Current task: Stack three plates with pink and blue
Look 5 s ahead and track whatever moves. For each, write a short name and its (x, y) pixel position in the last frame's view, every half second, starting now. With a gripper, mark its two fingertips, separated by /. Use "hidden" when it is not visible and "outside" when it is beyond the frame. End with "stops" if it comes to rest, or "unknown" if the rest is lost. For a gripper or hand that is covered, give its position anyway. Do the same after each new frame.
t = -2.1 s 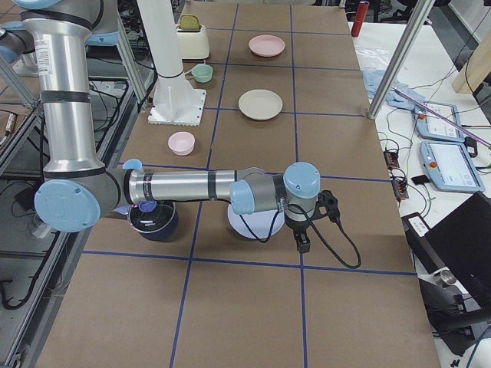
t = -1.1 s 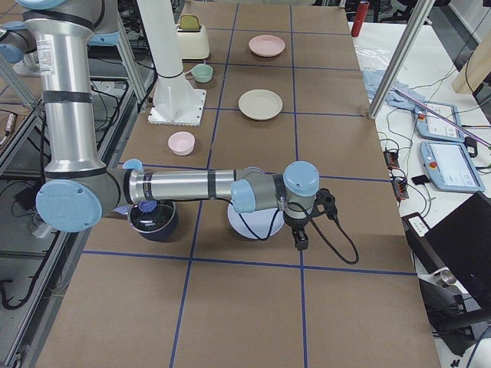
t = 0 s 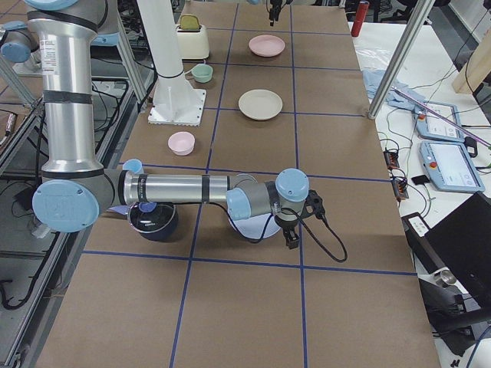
pink plate: (266, 45) (266, 45) (266, 46) (268, 53) (269, 60) (269, 70) (266, 82) (263, 95) (261, 103) stops
blue plate: (255, 217) (255, 217) (255, 217) (255, 217) (255, 217) (255, 217) (255, 217) (255, 217) (256, 216) (256, 212) (264, 206)
robot's left gripper: (276, 24)/(272, 29) (274, 34)/(271, 38) (273, 38)/(271, 40) (273, 40)/(272, 40) (277, 41)/(277, 41) (266, 65)/(266, 65) (259, 78)/(258, 79) (262, 73)/(262, 75) (268, 66)/(268, 67) stops
robot's right gripper: (280, 220)/(289, 243) (279, 220)/(288, 243) (279, 220)/(288, 243) (281, 218)/(290, 241) (282, 216)/(291, 239) (281, 215)/(290, 238) (280, 214)/(289, 237) (276, 208)/(281, 231) (269, 216)/(273, 239) (270, 225)/(273, 244) (272, 229)/(273, 231)

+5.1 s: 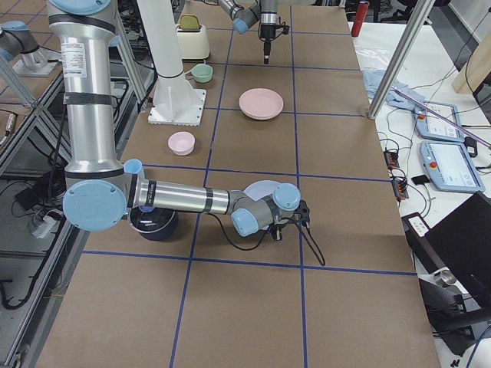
blue plate: (265, 205) (269, 168) (272, 132) (275, 103) (262, 94) (261, 102) stops
robot's left gripper: (267, 64)/(267, 64) (268, 59)/(268, 59) (279, 45)/(276, 46) (285, 30)/(281, 32) (286, 28)/(282, 30) (286, 27)/(282, 30) (286, 25)/(282, 28) (294, 9)/(289, 14) outside outside outside
robot's right gripper: (272, 228)/(273, 229) (275, 206)/(275, 207) (278, 158)/(278, 159) (270, 117)/(270, 118) (258, 110)/(258, 111) (258, 104)/(256, 111) (267, 107)/(263, 124) (278, 150)/(276, 169) (283, 192)/(286, 215) (282, 203)/(287, 228) (280, 205)/(284, 230)

